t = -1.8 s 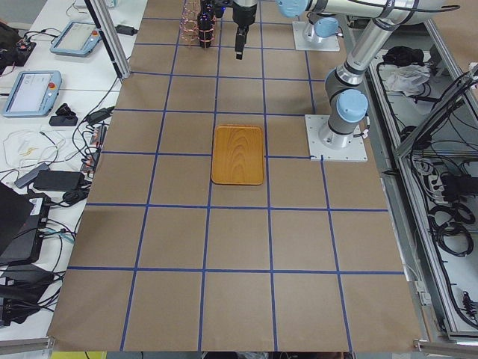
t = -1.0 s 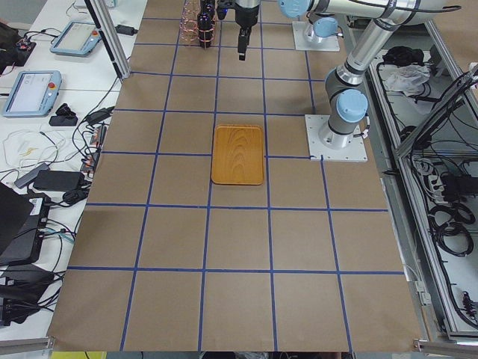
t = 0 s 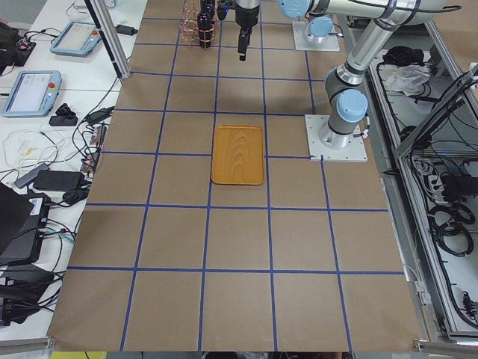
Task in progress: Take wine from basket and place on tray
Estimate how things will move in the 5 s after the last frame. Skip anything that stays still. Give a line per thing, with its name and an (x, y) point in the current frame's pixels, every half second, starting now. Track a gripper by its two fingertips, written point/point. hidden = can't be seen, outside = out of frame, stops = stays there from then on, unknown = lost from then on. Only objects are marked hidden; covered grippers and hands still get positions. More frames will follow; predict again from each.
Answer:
dark wine bottle: (207, 19) (207, 18) (207, 18) (208, 17) (213, 14) (219, 12) (223, 10) hidden hidden hidden (246, 83)
black robot gripper: (242, 61)/(242, 56) (242, 61)/(242, 56) (243, 61)/(243, 57) (243, 61)/(243, 57) (242, 62)/(242, 58) (242, 63)/(242, 58) (242, 66)/(242, 61) (240, 79)/(240, 74) (238, 93)/(238, 87) (238, 98)/(238, 92) (238, 98)/(238, 92)

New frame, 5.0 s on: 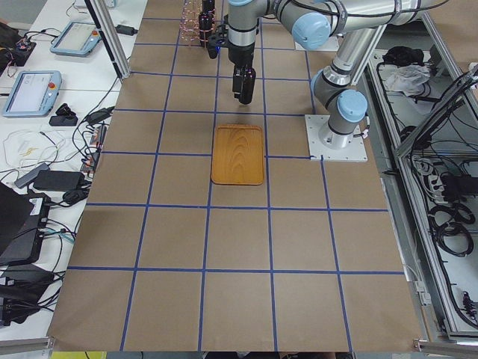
black robot gripper: (238, 98)/(238, 92) (238, 98)/(238, 92) (238, 92)/(238, 87) (238, 78)/(238, 73) (239, 64)/(239, 59) (240, 61)/(241, 56) (242, 66)/(244, 62) (243, 70)/(246, 66) stops

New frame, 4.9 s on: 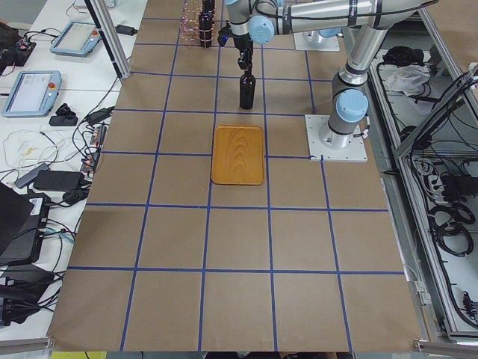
dark wine bottle: (247, 88) (246, 88) (245, 87) (244, 87) (234, 95) (227, 105) (231, 119) (235, 132) (238, 136) (241, 136) (243, 136)
black robot gripper: (245, 70)/(247, 67) (244, 69)/(246, 66) (243, 69)/(246, 66) (242, 68)/(245, 65) (232, 74)/(235, 71) (225, 83)/(229, 80) (228, 99)/(232, 96) (230, 115)/(235, 112) (232, 119)/(237, 116) stops

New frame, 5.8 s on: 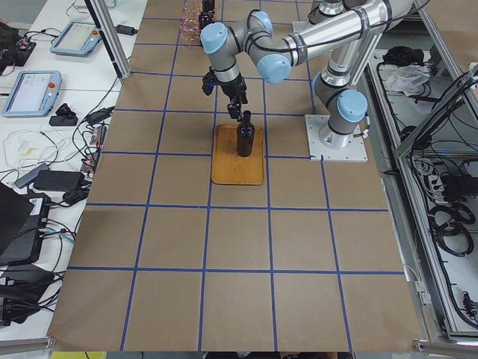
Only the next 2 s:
black robot gripper: (235, 120)/(241, 116) (236, 95)/(240, 90) (237, 69)/(238, 65) (237, 57)/(237, 52) (237, 57)/(237, 52)

